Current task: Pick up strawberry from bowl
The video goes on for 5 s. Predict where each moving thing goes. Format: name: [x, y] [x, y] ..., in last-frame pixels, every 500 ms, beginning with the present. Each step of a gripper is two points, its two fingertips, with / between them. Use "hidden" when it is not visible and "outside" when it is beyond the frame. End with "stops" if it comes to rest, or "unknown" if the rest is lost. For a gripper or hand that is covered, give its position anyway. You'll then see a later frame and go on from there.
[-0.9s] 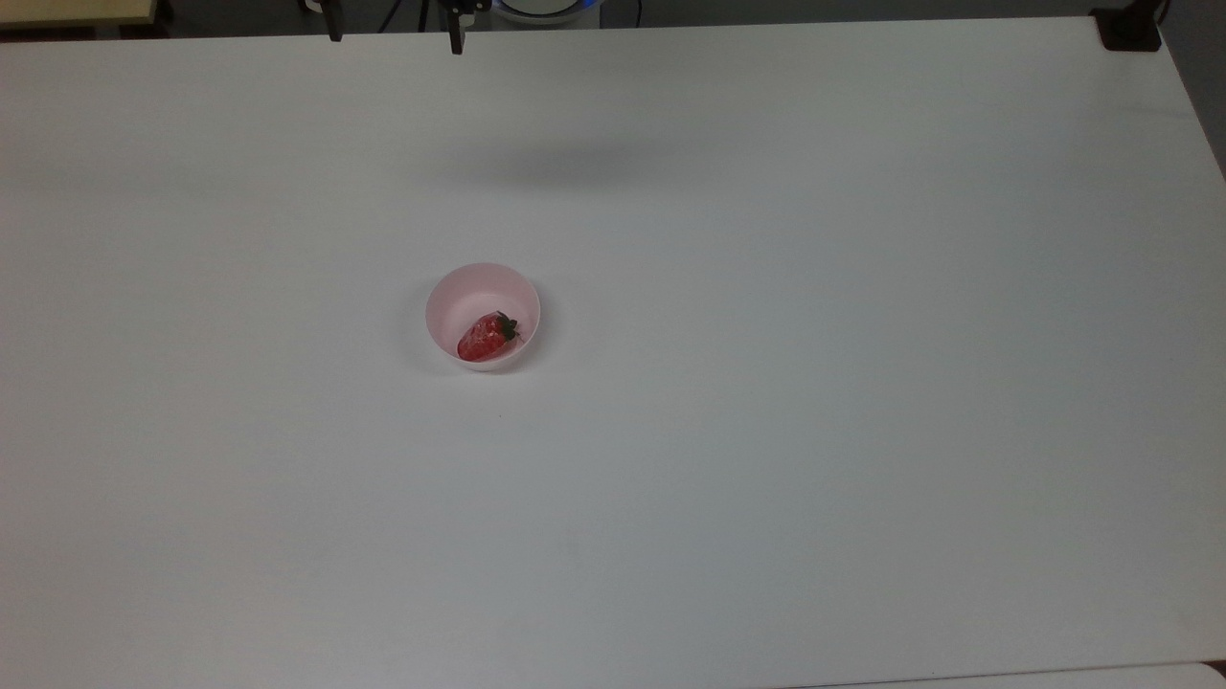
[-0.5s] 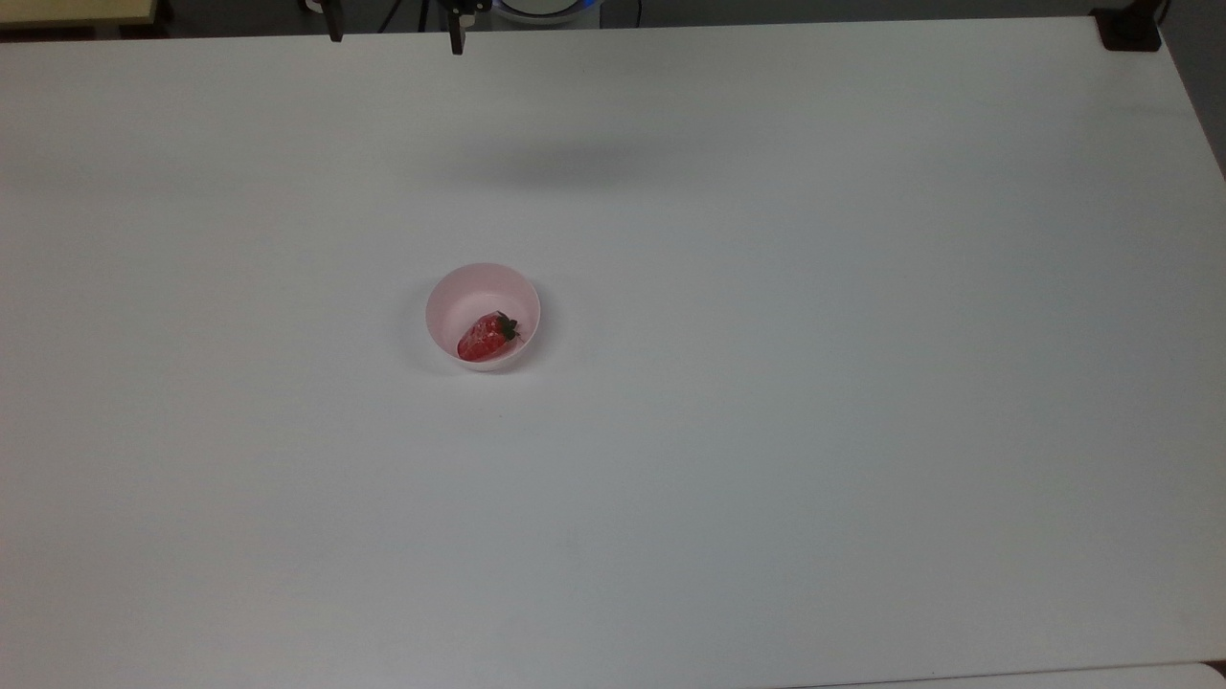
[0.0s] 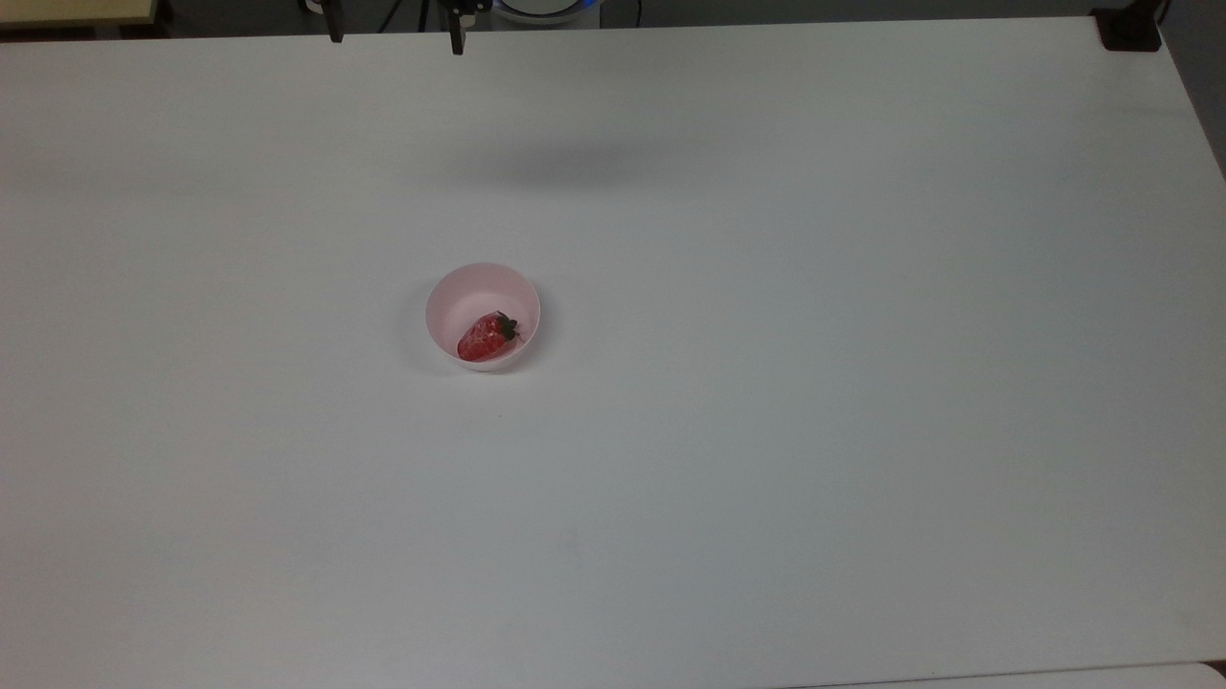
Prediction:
red strawberry: [488, 337] [488, 337] [488, 337] [488, 337] [488, 337] [487, 341] [484, 340] [470, 326] [392, 286] [314, 311] [316, 338]
gripper: [345, 41]/[452, 50] [366, 101]/[467, 108] [404, 207]/[488, 229] [467, 264]/[513, 319] [471, 306]/[492, 356] [474, 323]/[494, 371] [480, 338]/[493, 369] [472, 335]/[485, 363] [389, 285]/[415, 308] [305, 315]/[342, 326] [298, 360]/[345, 369]

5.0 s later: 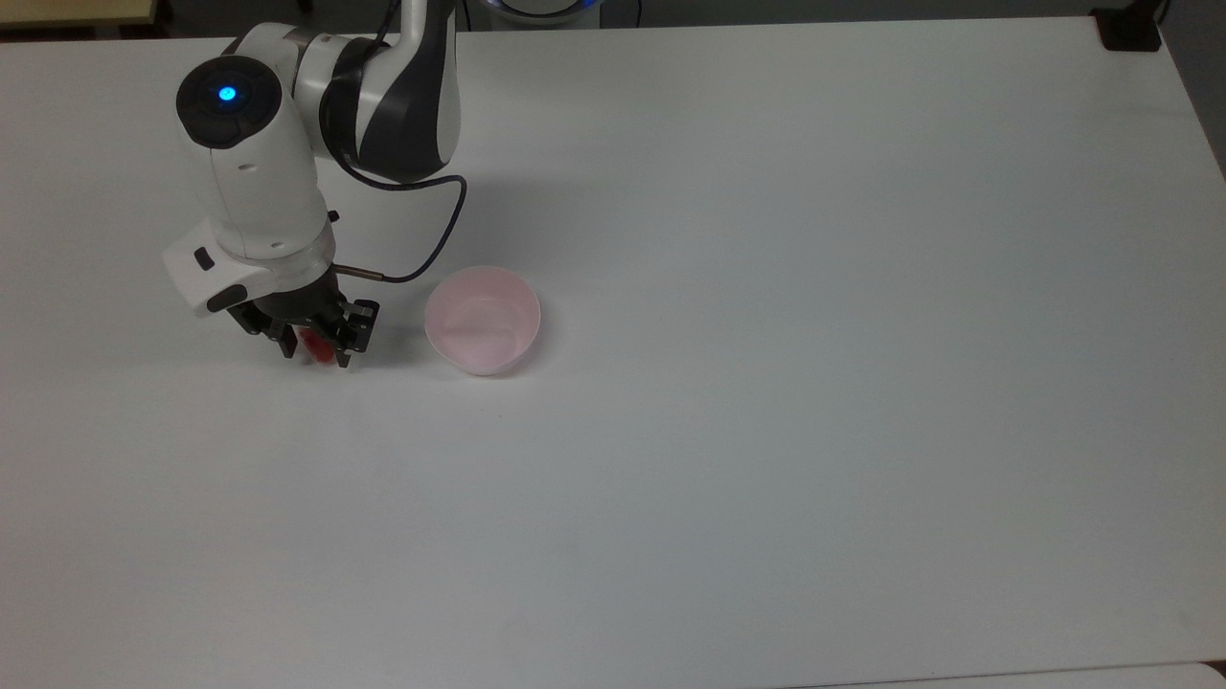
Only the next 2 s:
red strawberry: [316, 339] [311, 317] [308, 303] stops
gripper: [297, 360]/[346, 369] [254, 326]/[343, 343] [283, 152]/[381, 170] [355, 21]/[456, 39] [361, 29]/[466, 36]

